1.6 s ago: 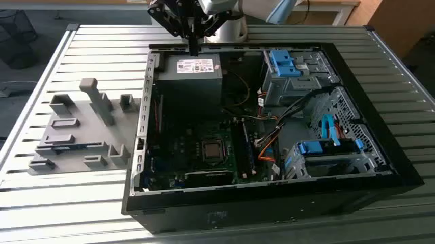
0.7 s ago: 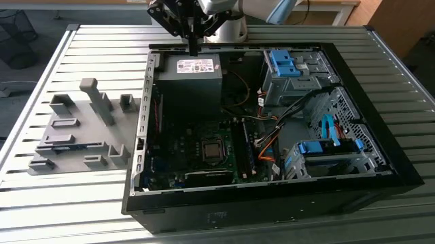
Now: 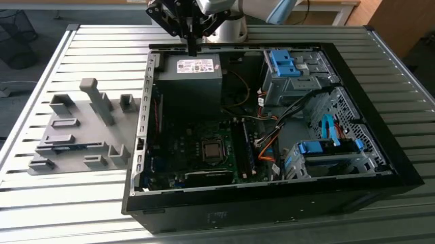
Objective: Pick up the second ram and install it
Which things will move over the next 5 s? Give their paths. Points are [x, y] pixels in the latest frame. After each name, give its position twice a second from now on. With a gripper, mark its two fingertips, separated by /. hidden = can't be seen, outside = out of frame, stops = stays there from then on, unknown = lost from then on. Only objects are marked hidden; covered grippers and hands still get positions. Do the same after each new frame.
gripper: [194, 58]/[193, 58] [192, 58]/[192, 58] [191, 58]/[191, 58] [190, 58]/[190, 58] [189, 59]/[189, 59] [188, 59]/[187, 59] [187, 59]/[186, 59] [185, 59]/[185, 59] [184, 60]/[184, 60] stops

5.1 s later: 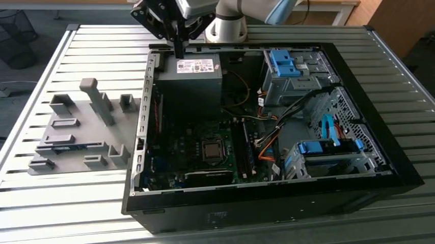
gripper: [181, 60]/[181, 60] [180, 60]/[179, 60] [178, 61]/[178, 61] [176, 61]/[175, 61] [172, 61]/[171, 61] [168, 62]/[167, 62] [165, 62]/[164, 62] [162, 63]/[161, 63] [159, 63]/[159, 63] [156, 65]/[156, 65] [153, 66]/[153, 66]

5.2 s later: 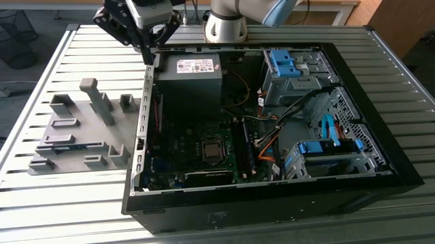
gripper: [152, 66]/[151, 66] [147, 67]/[147, 67] [143, 67]/[143, 67] [140, 68]/[140, 68] [137, 68]/[137, 68] [134, 69]/[133, 69] [129, 71]/[129, 71] [124, 73]/[124, 73] [119, 74]/[119, 74] [115, 75]/[115, 75] [112, 76]/[112, 76]

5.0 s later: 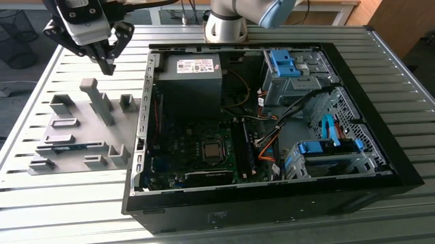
gripper: [112, 76]/[112, 76] [108, 76]/[107, 76] [99, 77]/[99, 77] [91, 81]/[91, 81] [85, 86]/[85, 86] [78, 89]/[78, 89] [67, 91]/[67, 91] [55, 93]/[55, 93] [44, 94]/[44, 94] stops

